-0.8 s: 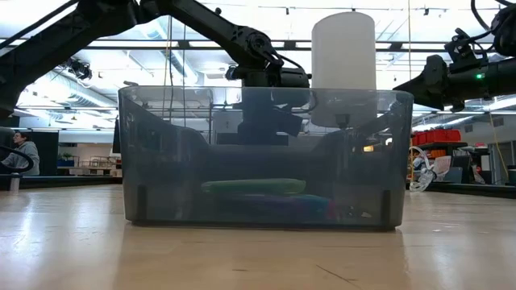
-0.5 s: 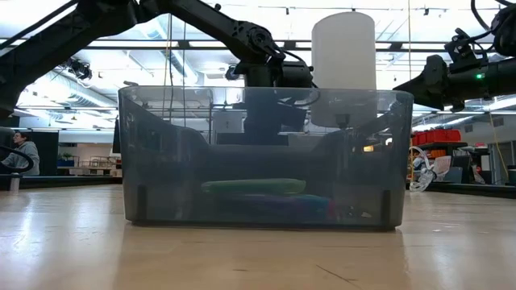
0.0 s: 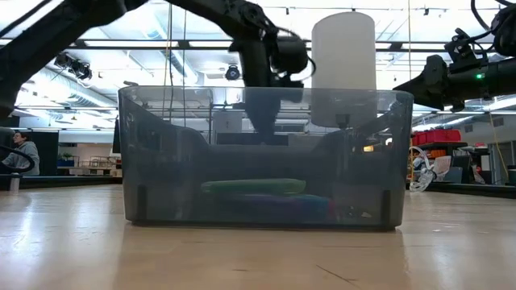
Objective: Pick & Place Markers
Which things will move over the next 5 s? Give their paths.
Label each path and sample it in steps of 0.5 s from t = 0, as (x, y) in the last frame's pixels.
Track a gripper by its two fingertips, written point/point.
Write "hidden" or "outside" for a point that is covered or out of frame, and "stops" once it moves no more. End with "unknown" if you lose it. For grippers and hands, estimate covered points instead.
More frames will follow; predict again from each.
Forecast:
robot's left gripper: (271, 149)/(271, 149) (268, 92)/(270, 81) (214, 80)/(207, 64) (170, 82)/(161, 65) (145, 93)/(131, 75) (139, 102)/(125, 84) (142, 83)/(130, 65) (142, 79)/(129, 60) stops

